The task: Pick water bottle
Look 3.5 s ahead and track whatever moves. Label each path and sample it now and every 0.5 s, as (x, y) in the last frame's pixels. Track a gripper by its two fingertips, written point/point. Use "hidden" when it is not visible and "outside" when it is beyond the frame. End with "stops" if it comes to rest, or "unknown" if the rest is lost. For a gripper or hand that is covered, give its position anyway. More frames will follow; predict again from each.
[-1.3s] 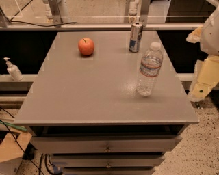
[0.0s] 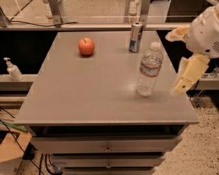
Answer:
clear plastic water bottle: (150, 70) (150, 70) (150, 70) (149, 69) (149, 69) (149, 64) (148, 48) (147, 32)
robot gripper: (173, 94)/(167, 37) (168, 93)/(163, 38) (157, 91)/(154, 38) (152, 85)/(151, 45) (146, 78)/(147, 51) (142, 69)/(144, 50) (141, 52)/(143, 34) (140, 36)/(142, 18)

